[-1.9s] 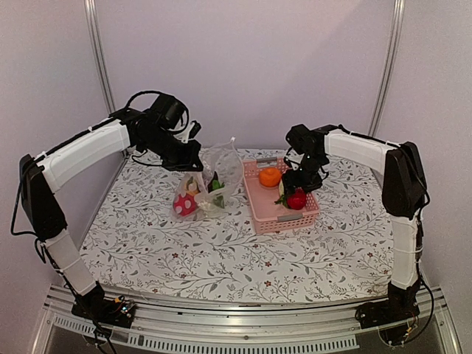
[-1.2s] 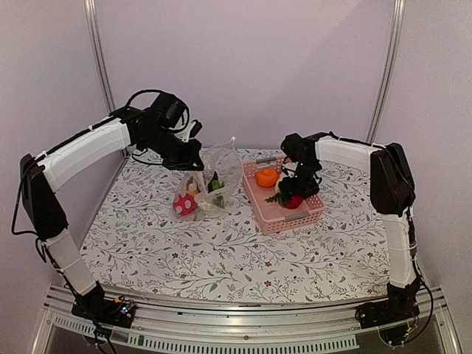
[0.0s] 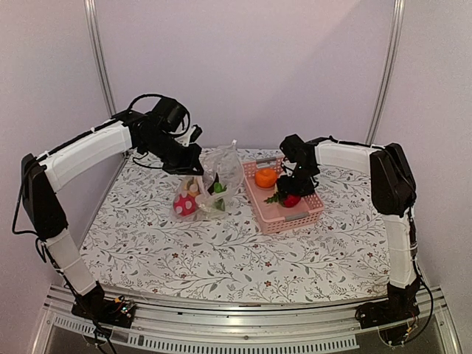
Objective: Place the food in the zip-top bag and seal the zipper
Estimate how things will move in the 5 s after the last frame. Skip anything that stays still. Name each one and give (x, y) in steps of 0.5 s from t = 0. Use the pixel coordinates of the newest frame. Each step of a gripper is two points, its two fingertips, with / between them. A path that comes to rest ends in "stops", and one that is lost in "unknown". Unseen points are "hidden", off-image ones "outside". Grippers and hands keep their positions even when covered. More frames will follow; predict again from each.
red round fruit: (291, 197) (293, 192) (293, 204) (292, 210) (291, 210) (293, 204) (276, 167) (244, 146) (227, 154) (221, 173) (216, 187)
white radish with green leaves: (282, 187) (281, 186) (282, 197) (285, 200) stops
robot's right gripper: (281, 198)/(299, 196) (283, 180)/(302, 180) (278, 206)/(299, 204) (282, 200)/(303, 198) (281, 212)/(301, 211) (285, 206)/(303, 205) (265, 157)/(283, 158) (231, 139)/(247, 140) (215, 155)/(232, 155) (214, 152)/(235, 152) (221, 148)/(247, 148)

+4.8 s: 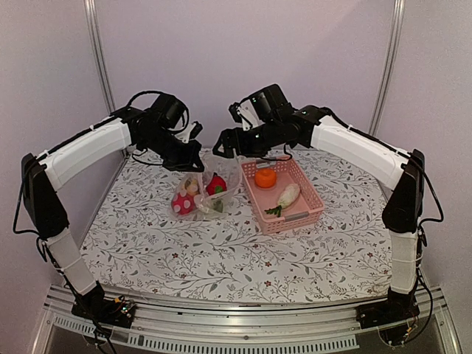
white radish with green leaves: (286, 198) (286, 198) (286, 198) (286, 198) (284, 198) (288, 198) (267, 182) (244, 166) (224, 152) (219, 160) (230, 171)
robot's right gripper: (214, 152)/(236, 152) (276, 138)/(302, 143) (290, 174)/(307, 179) (283, 190)/(299, 195) (280, 191)/(294, 197) (283, 195)/(291, 199) (268, 161)/(277, 163) (240, 142)/(249, 143) (215, 158)/(224, 157) (214, 163)/(222, 165) (227, 170)/(234, 176)

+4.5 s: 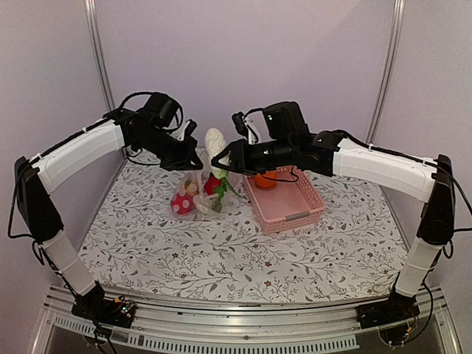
red round fruit: (215, 187) (215, 187) (215, 187) (214, 189) (212, 189) (211, 188) (212, 192) stops
white radish with green leaves: (218, 161) (231, 172) (224, 184) (220, 183) (217, 185) (215, 188) (216, 191) stops
robot's right gripper: (214, 163)/(222, 165) (227, 170)/(234, 176) (222, 177)/(229, 185) (212, 162)/(231, 184) (229, 129)/(250, 151) (265, 165)/(287, 171) (255, 171)/(278, 175) (254, 178)/(279, 179) (256, 178)/(280, 179) (262, 179)/(280, 180) (267, 183)/(286, 185)

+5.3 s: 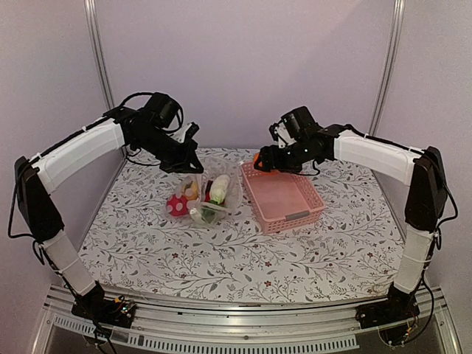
red round fruit: (212, 193) (214, 193) (214, 192) (213, 192) (212, 191) (218, 195) (244, 223) (255, 236) stops
white radish with green leaves: (218, 192) (219, 192) (219, 192) (217, 192) (217, 190) (223, 197) (230, 218) (233, 226) stops
orange fruit: (265, 161) (236, 166) (222, 176) (218, 182) (219, 192) (227, 201) (242, 203) (249, 208) stops
clear zip-top bag: (206, 192) (207, 192) (207, 191) (206, 190) (206, 189) (215, 194) (226, 210) (232, 217) stops
red polka-dot toy mushroom: (177, 205) (177, 205) (177, 205) (176, 205) (175, 204) (185, 213) (209, 247) (221, 263) stops
robot's left gripper: (202, 171)/(202, 171) (203, 171)/(203, 171) (205, 169)/(205, 169) (207, 166)/(207, 166) (206, 164)/(206, 164) (214, 162)/(214, 162) (205, 176)/(205, 176) (206, 177)/(206, 177) (206, 178)/(206, 178) (199, 148)/(207, 150) (222, 166)/(235, 169)
robot's right gripper: (256, 167)/(276, 169) (228, 173)/(249, 172) (215, 182)/(236, 180) (207, 187)/(231, 184) (205, 176)/(231, 175) (258, 151)/(277, 151) (267, 191)/(274, 183) (251, 183)/(257, 173) (243, 184)/(247, 172) (244, 169)/(244, 169) (245, 167)/(246, 167)

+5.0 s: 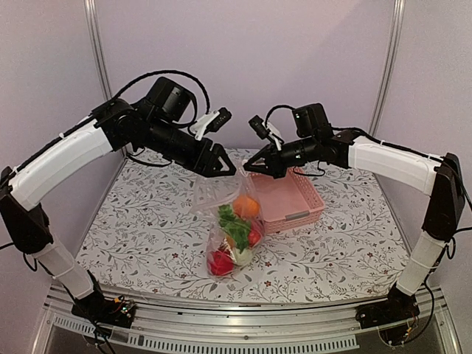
red round fruit: (253, 234) (251, 231) (230, 232) (231, 234) (229, 230) (227, 231) (226, 231) (223, 232) (223, 235) stops
white radish with green leaves: (233, 223) (231, 223) (211, 216) (211, 217) (209, 216) (207, 216) (206, 216) (204, 217) (204, 219) stops
orange fruit: (246, 206) (246, 205) (242, 207) (242, 209) (238, 205) (237, 206) (236, 206) (235, 207) (236, 209) stops
clear zip-top bag: (230, 215) (229, 213) (222, 208) (223, 209) (219, 207) (217, 207) (216, 207) (215, 208) (215, 210) stops
red polka-dot toy mushroom: (221, 263) (220, 261) (203, 251) (202, 250) stops
robot's left gripper: (222, 169)/(235, 172) (238, 188)/(249, 190) (230, 173)/(230, 173) (232, 177)/(232, 177) (229, 175)/(229, 175) (227, 178)/(227, 178) (224, 176)/(224, 176) (217, 169)/(219, 170) (230, 141)/(239, 147) (241, 156)/(246, 161) (245, 164)/(249, 169)
robot's right gripper: (245, 167)/(246, 167) (249, 164)/(249, 164) (256, 165)/(256, 164) (259, 173)/(264, 167) (253, 177)/(256, 171) (246, 168)/(248, 160) (244, 173)/(244, 170) (244, 173)/(244, 173) (242, 179)/(242, 179) stops

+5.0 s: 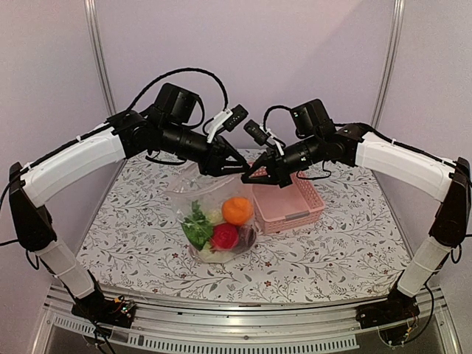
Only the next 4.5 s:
red round fruit: (224, 237) (226, 238) (225, 240) (233, 237) (240, 235) (247, 234) (254, 233) (254, 233) (254, 233) (256, 223)
white radish with green leaves: (205, 221) (206, 222) (205, 223) (213, 222) (220, 221) (228, 221) (233, 223) (232, 222) (232, 222) (232, 212)
orange fruit: (237, 211) (239, 212) (240, 214) (246, 211) (252, 209) (260, 210) (265, 211) (266, 211) (266, 211) (270, 204)
clear zip-top bag: (215, 212) (217, 213) (217, 215) (224, 214) (231, 213) (239, 213) (245, 213) (244, 213) (243, 213) (248, 203)
red polka-dot toy mushroom: (200, 249) (201, 249) (202, 249) (208, 249) (214, 250) (219, 252) (225, 254) (226, 254) (226, 254) (229, 248)
robot's left gripper: (245, 163)/(249, 169) (247, 167)/(247, 168) (246, 167)/(248, 170) (248, 170)/(249, 171) (243, 169)/(244, 170) (227, 180)/(227, 181) (200, 192)/(200, 193) (191, 192)/(192, 193) (187, 196)/(188, 197) (176, 193)/(183, 199)
robot's right gripper: (242, 181)/(242, 181) (242, 182)/(242, 179) (243, 181)/(243, 181) (245, 180)/(245, 180) (264, 170)/(264, 170) (278, 166)/(278, 166) (280, 165)/(280, 165) (280, 165)/(280, 165) (279, 165)/(279, 165) (281, 156)/(281, 156)

